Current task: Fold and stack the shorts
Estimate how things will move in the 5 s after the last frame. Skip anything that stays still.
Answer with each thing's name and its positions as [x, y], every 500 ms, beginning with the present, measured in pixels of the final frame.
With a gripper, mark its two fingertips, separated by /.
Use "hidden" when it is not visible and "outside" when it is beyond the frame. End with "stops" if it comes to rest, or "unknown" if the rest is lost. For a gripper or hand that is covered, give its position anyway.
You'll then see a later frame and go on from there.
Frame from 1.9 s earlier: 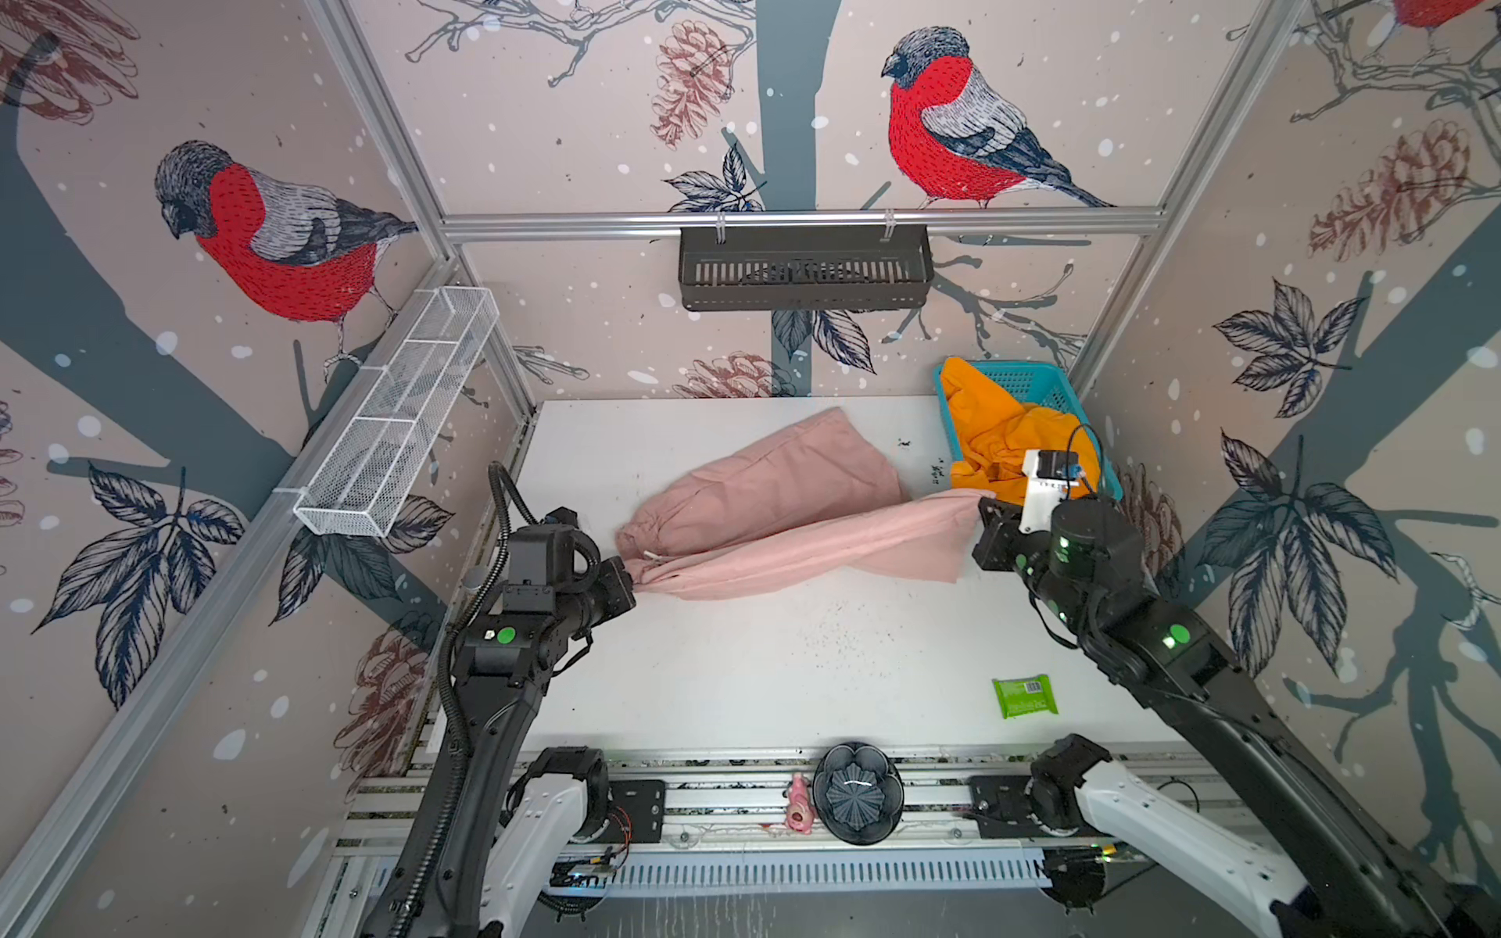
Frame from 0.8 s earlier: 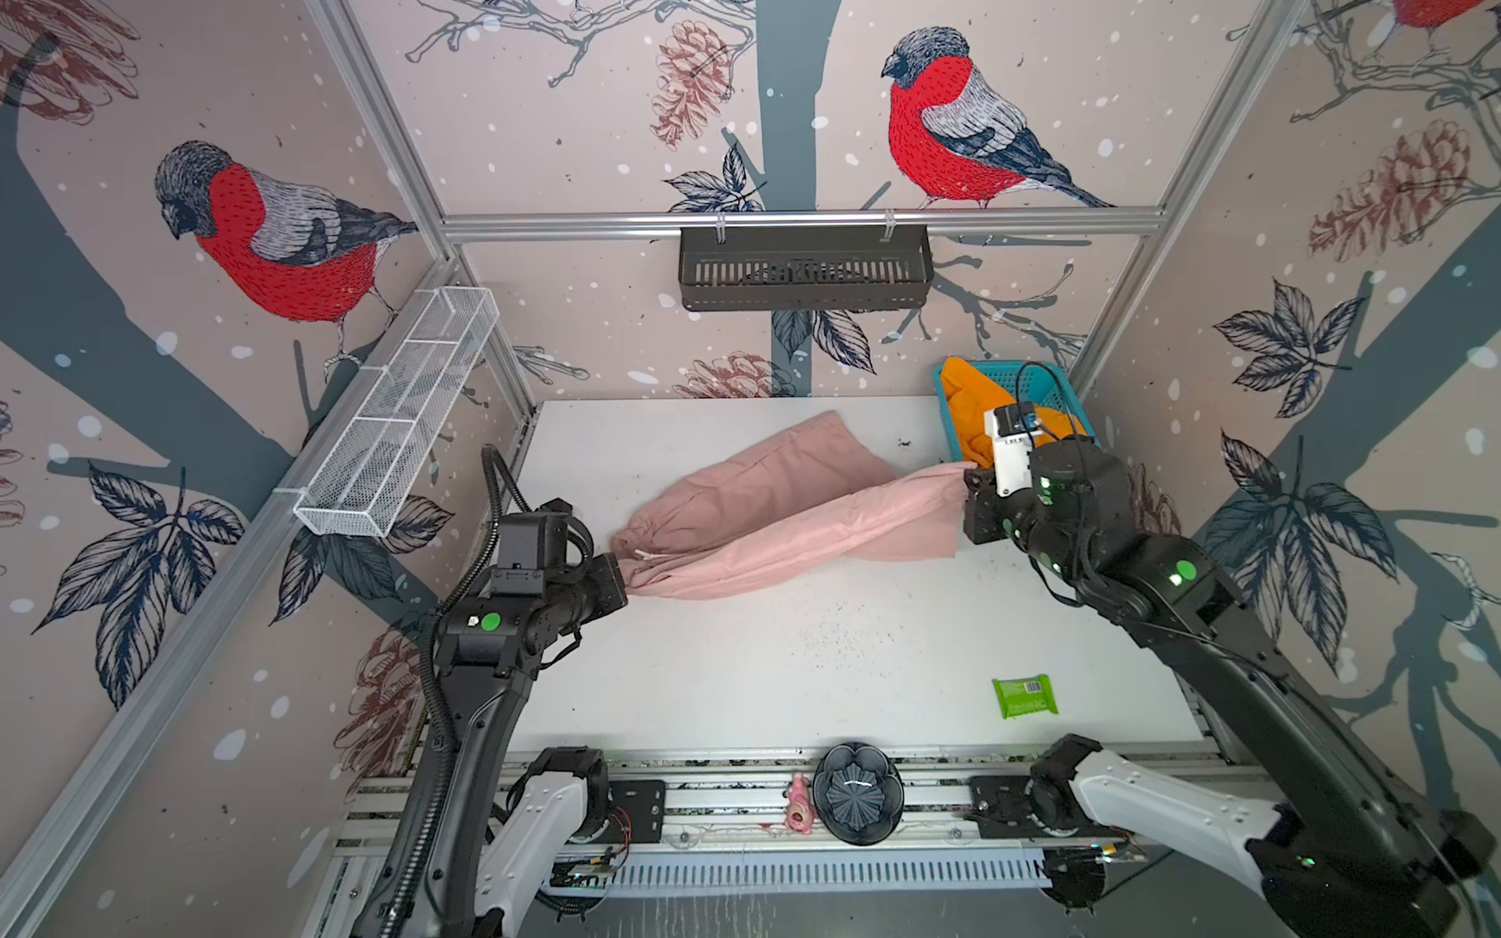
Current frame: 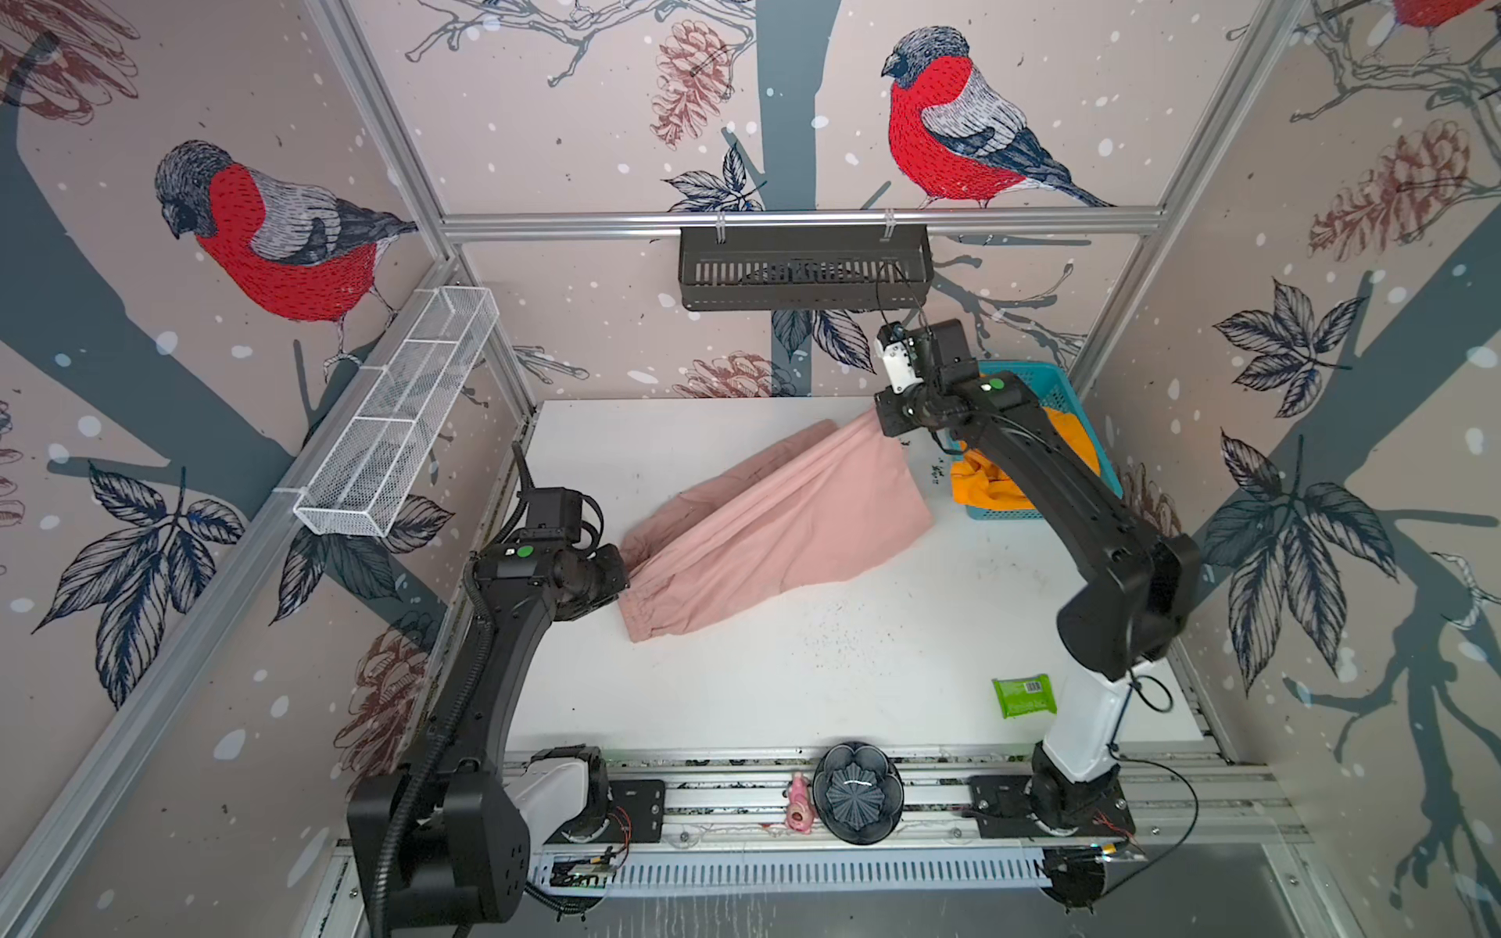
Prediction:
pink shorts: [786, 525] [769, 523] [758, 523] [755, 523] [755, 523] [772, 532] [776, 535] [776, 535] [776, 535] [783, 533] [799, 534]
left gripper: [626, 570]/[626, 577] [617, 556]/[617, 563] [615, 517]/[621, 533] [667, 496]/[676, 516] [688, 494]/[694, 518] [703, 476]/[708, 501] [702, 490]/[707, 516] [677, 514]/[683, 536] [677, 525]/[683, 546] [689, 530]/[693, 553] [675, 509]/[680, 539]
right gripper: [879, 410]/[882, 420] [856, 413]/[858, 420] [831, 399]/[837, 418] [848, 460]/[855, 481] [866, 500]/[871, 523] [894, 518]/[897, 545] [850, 481]/[856, 506] [815, 456]/[824, 476] [821, 497]/[832, 518] [840, 552]/[851, 575] [824, 542]/[841, 571]

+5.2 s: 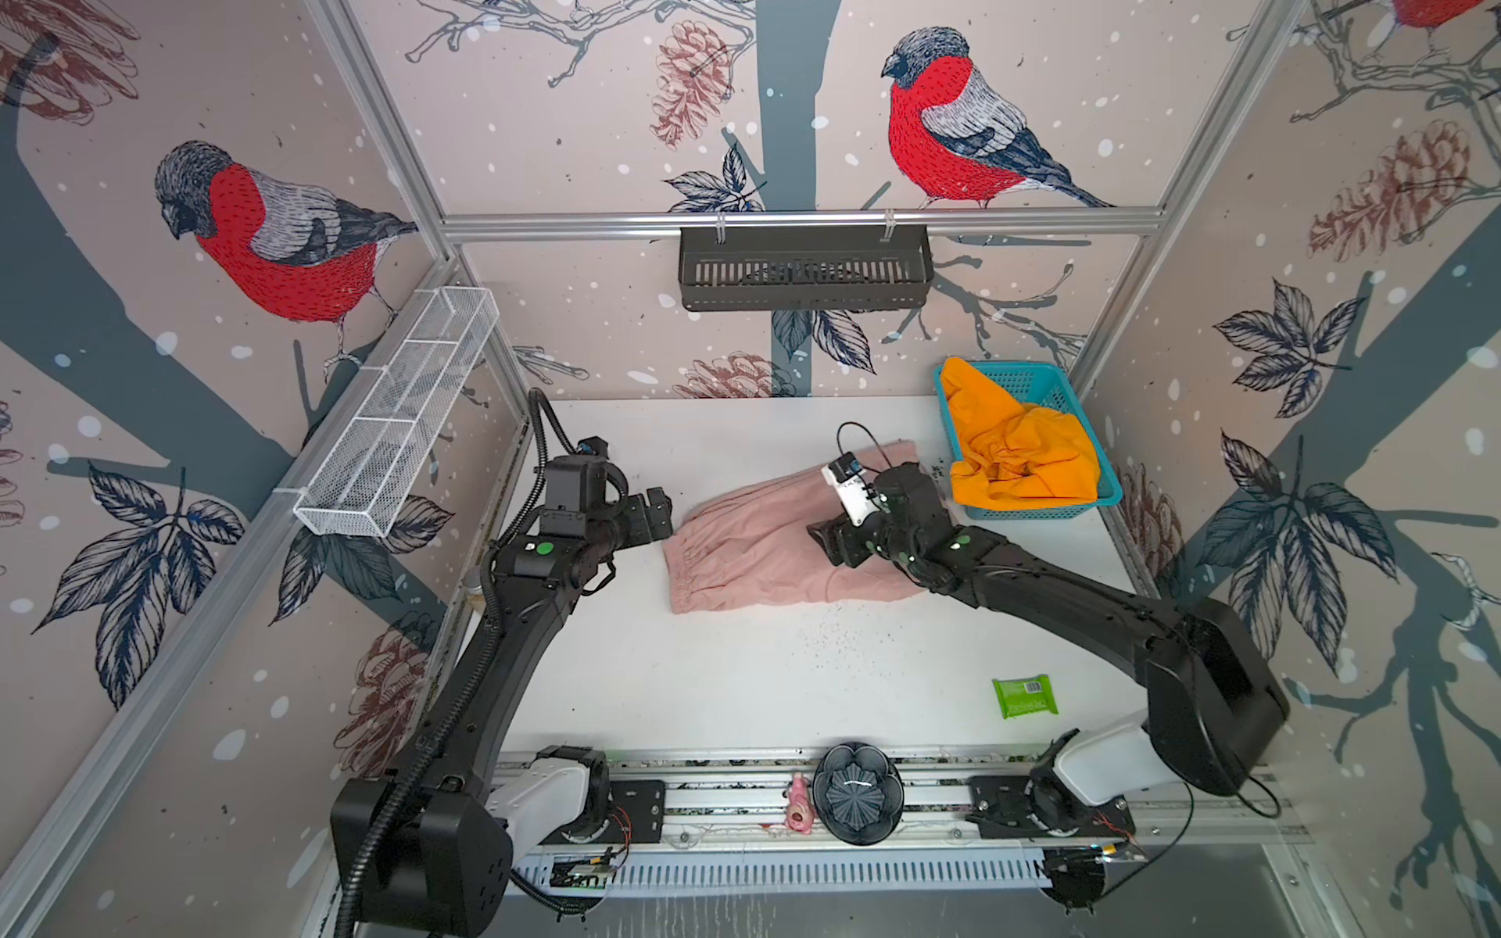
pink shorts: [807, 535] [822, 532] [830, 530] [830, 530] [830, 530] [829, 530] [826, 530] [815, 534] [794, 543] [762, 549] [735, 553]
left gripper: [666, 497]/[671, 530] [609, 509]/[623, 544] [579, 516]/[598, 551] [579, 516]/[598, 551] [595, 536]/[614, 565] [630, 545]/[641, 565] [664, 552]/[668, 563] [682, 554]/[685, 563] [670, 541]/[672, 550] [649, 514]/[649, 523] [628, 493]/[628, 502]
right gripper: [811, 530]/[833, 563] [732, 587]/[741, 618] [688, 628]/[690, 658] [685, 623]/[690, 651] [703, 609]/[702, 637] [707, 609]/[704, 635] [707, 611]/[702, 637] [705, 610]/[700, 636] [732, 577]/[740, 604] [736, 577]/[757, 603] [698, 568]/[719, 596]

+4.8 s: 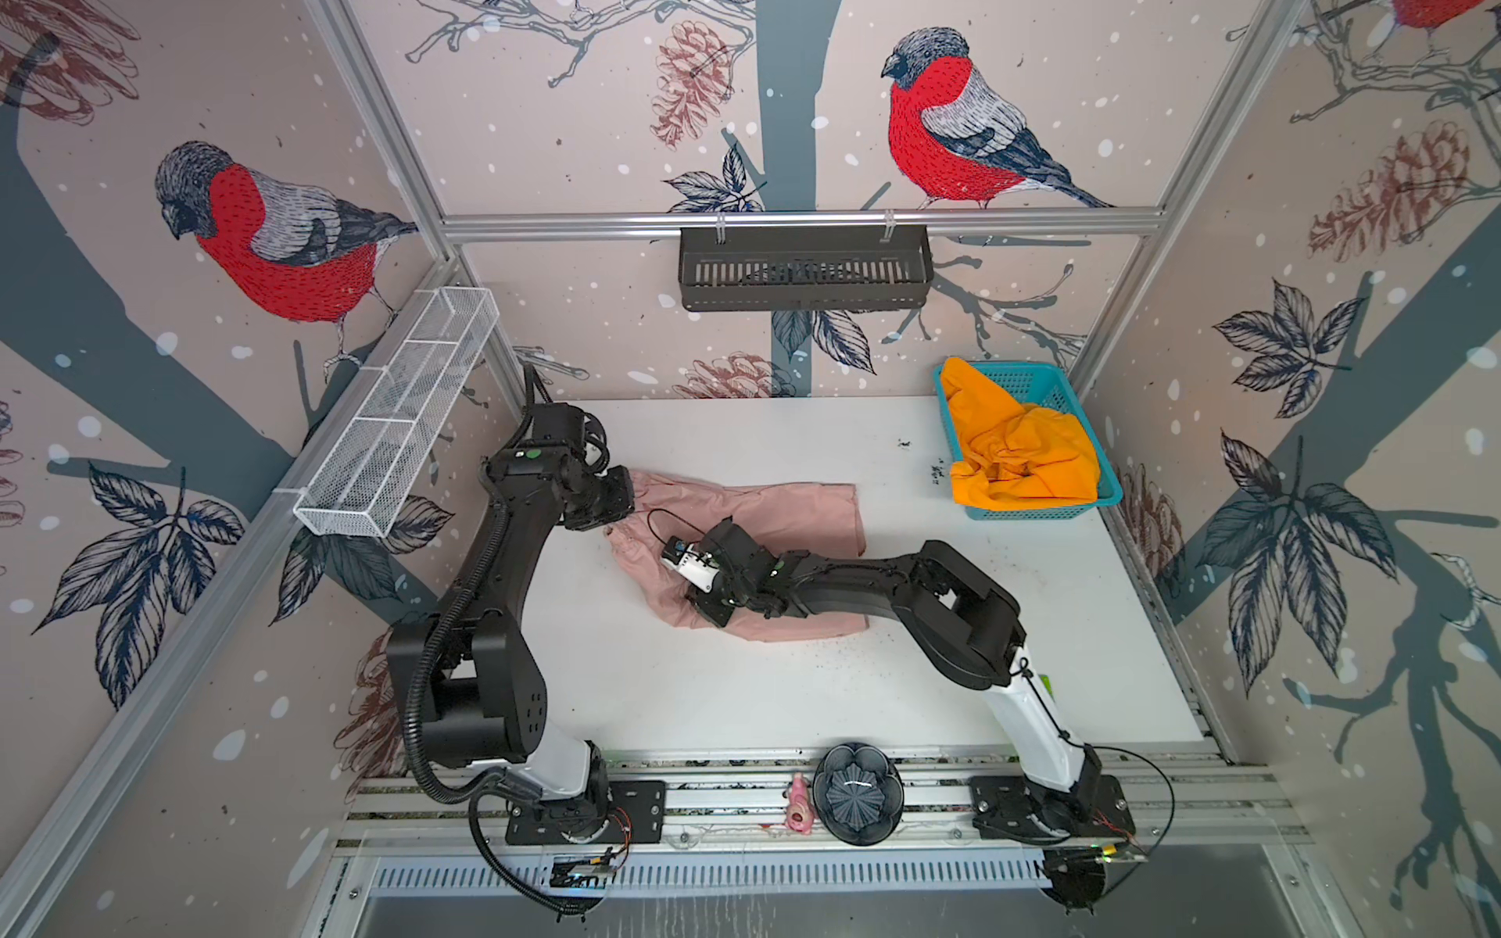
pink shorts: [741, 553] [725, 553] [722, 551] [718, 551] [712, 547] [703, 552] [713, 553] [732, 558] [734, 568] stops
left gripper: [631, 497]/[631, 507] [625, 487]/[625, 496] [626, 485]/[626, 495] [624, 483]/[624, 493] [620, 477]/[620, 486] [615, 470]/[615, 479] [639, 465]/[643, 472] [687, 485]/[695, 487] [733, 529]/[740, 529] [791, 518]/[790, 536] [797, 535]/[793, 561]
right gripper: [690, 598]/[713, 624] [710, 524]/[727, 553] [687, 501]/[705, 528] [693, 530]/[718, 560] [672, 585]/[700, 612] [660, 610]/[695, 627] [775, 618]/[800, 649] [788, 623]/[814, 658] [778, 628]/[806, 663] [785, 632]/[818, 665] [790, 612]/[823, 641]

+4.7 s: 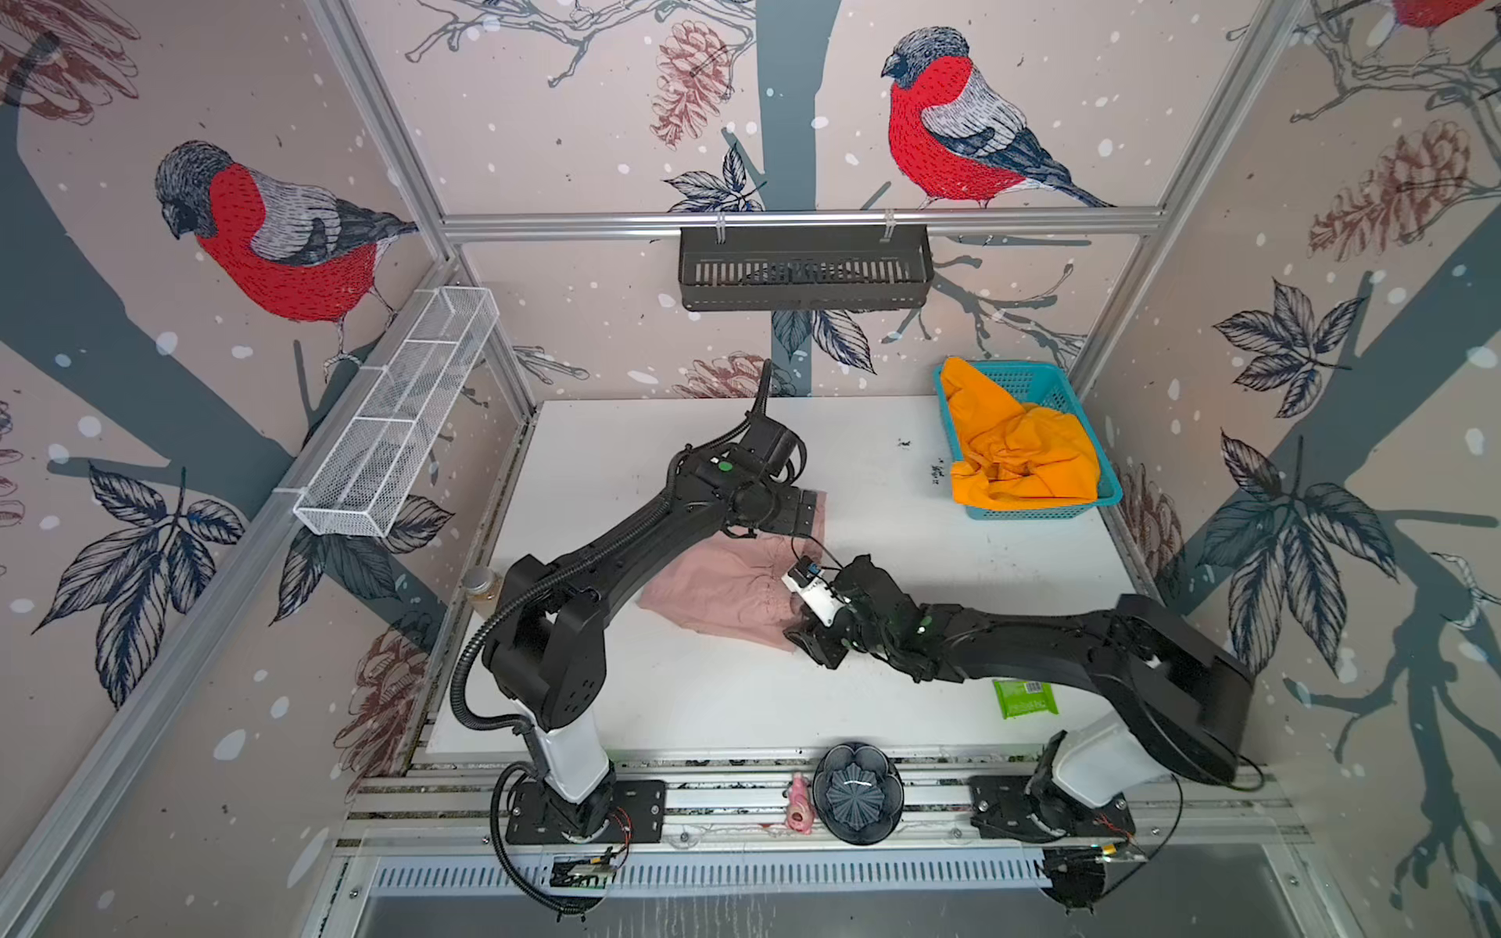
pink shorts: [741, 570] [747, 565] [753, 560] [754, 558] [750, 560] [705, 572] [693, 577] [719, 555] [736, 571] [740, 578] [717, 579]
left gripper: [811, 509]/[807, 535] [787, 553]/[784, 579] [763, 597]/[761, 623] [736, 555]/[735, 591] [683, 517]/[686, 561] [650, 522]/[656, 565] [654, 540]/[659, 577] [676, 573]/[680, 599] [679, 550]/[685, 575] [675, 545]/[682, 572] [690, 553]/[694, 582]
right gripper: [790, 633]/[826, 666] [789, 598]/[821, 625] [788, 563]/[816, 584] [777, 548]/[803, 567] [758, 584]/[786, 601] [701, 585]/[731, 600] [698, 538]/[723, 554] [753, 514]/[772, 531] [795, 563]/[817, 585] [793, 598]/[817, 618] [767, 606]/[792, 626]

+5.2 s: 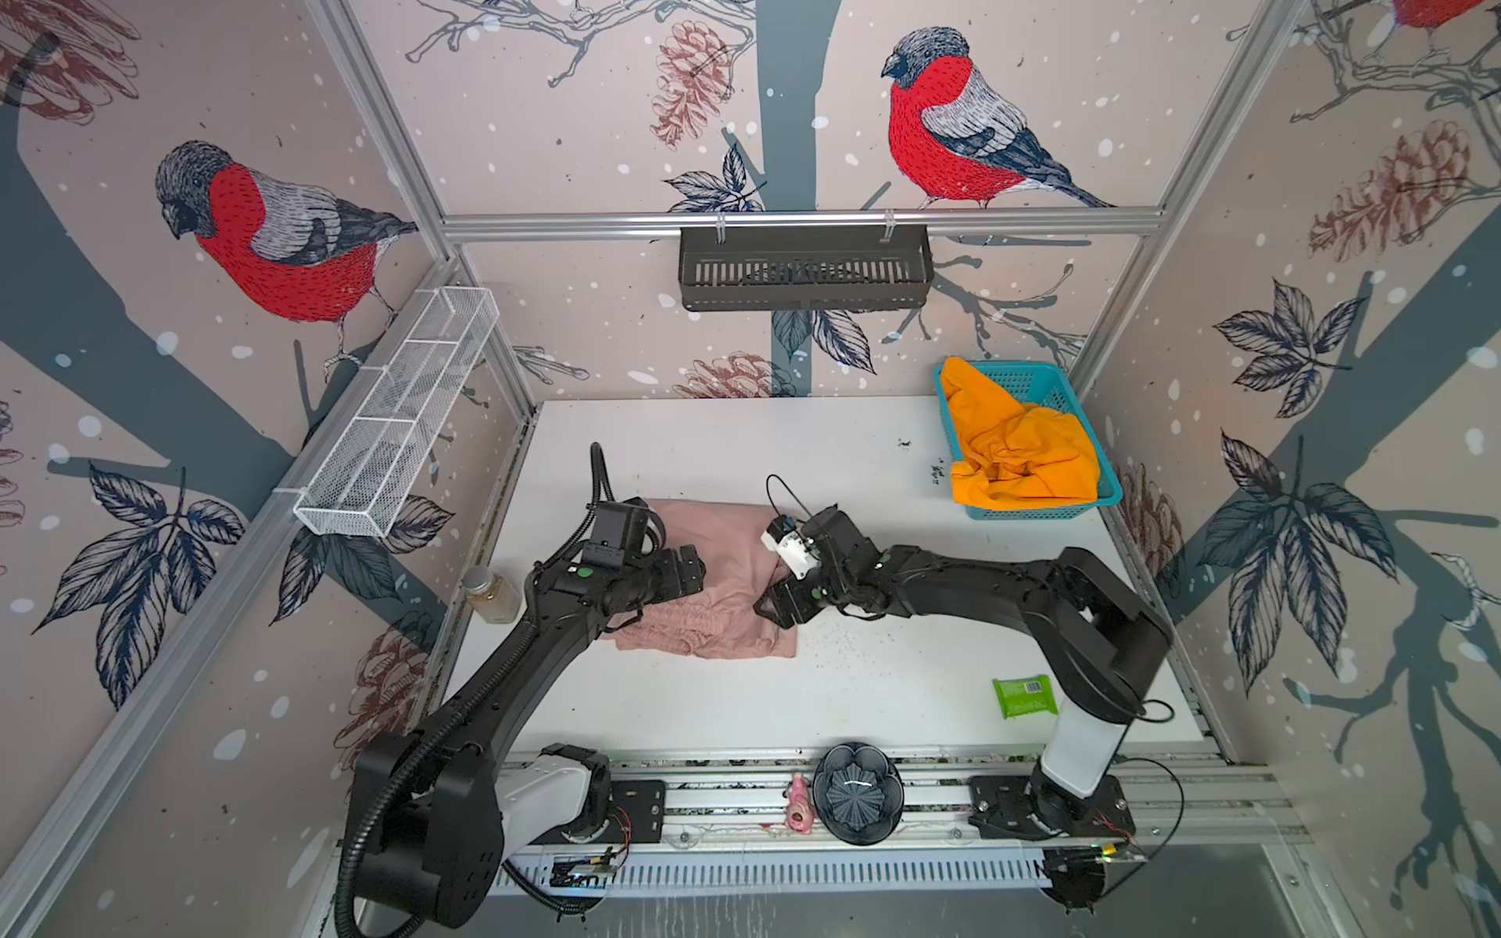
pink shorts: [706, 579] [695, 536] [681, 490] [647, 466] [627, 470] [615, 470] stops
orange shorts: [1016, 446] [1016, 446] [1016, 446] [1016, 446] [1016, 446] [1016, 446] [1016, 446] [1011, 446] [999, 436] [971, 401] [920, 431]
left gripper: [699, 556]/[701, 586] [703, 528]/[706, 552] [703, 497]/[708, 516] [682, 458]/[686, 479] [677, 441]/[680, 465] [681, 446]/[683, 484] [696, 463]/[696, 508] [706, 470]/[704, 514] [707, 469]/[706, 511] [697, 465]/[697, 507] [686, 467]/[688, 508]
right gripper: [758, 605]/[783, 626] [810, 586]/[836, 613] [859, 565]/[885, 598] [883, 516]/[903, 552] [912, 461]/[923, 499] [976, 433]/[978, 464] [1015, 439]/[1013, 462] [1019, 451]/[1018, 465] [1016, 424]/[1016, 433] [981, 327]/[984, 337] [907, 350]/[916, 366]

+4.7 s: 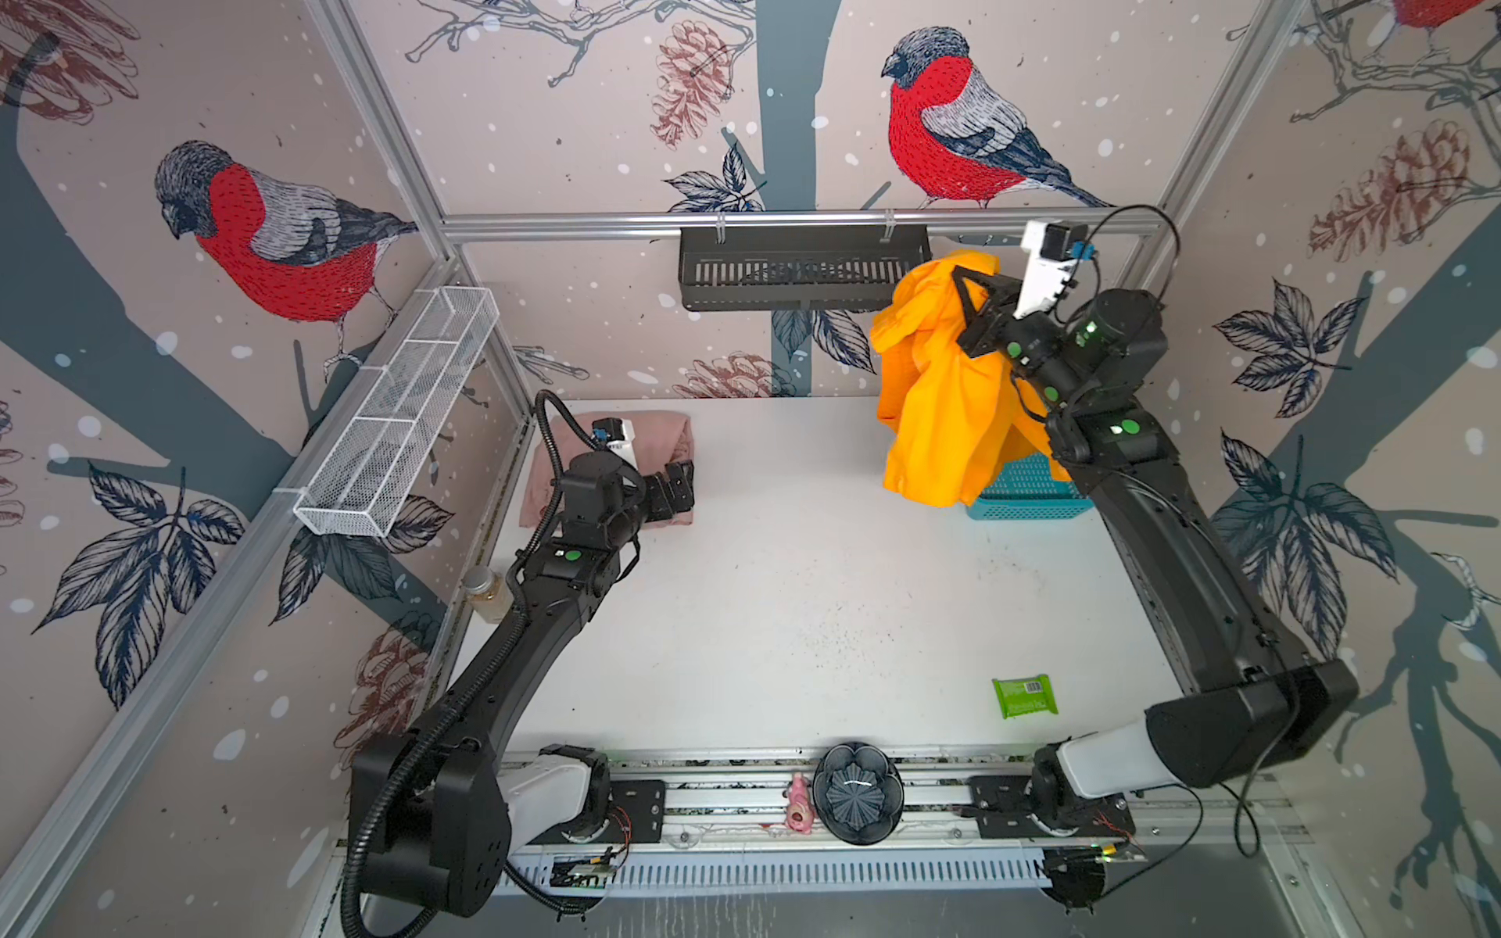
orange shorts: [957, 382] [895, 463] [833, 544] [843, 545] [854, 546] [863, 546] [863, 546] [859, 547] [829, 544] [715, 518] [729, 549]
left gripper: [692, 464]/[692, 507] [682, 469]/[685, 509] [673, 474]/[678, 511] [671, 475]/[676, 510] [668, 475]/[674, 510] [666, 476]/[673, 509] [666, 476]/[673, 509] [666, 476]/[673, 509] [660, 476]/[668, 508] [640, 474]/[652, 507] [657, 478]/[664, 516]
right gripper: [959, 277]/[964, 286] [872, 399]/[884, 420] [786, 521]/[804, 553] [782, 563]/[795, 593] [779, 606]/[786, 632] [777, 640]/[781, 664] [780, 641]/[789, 666] [769, 629]/[778, 651] [729, 544]/[734, 551] [671, 389]/[675, 396] [807, 441]/[821, 464]

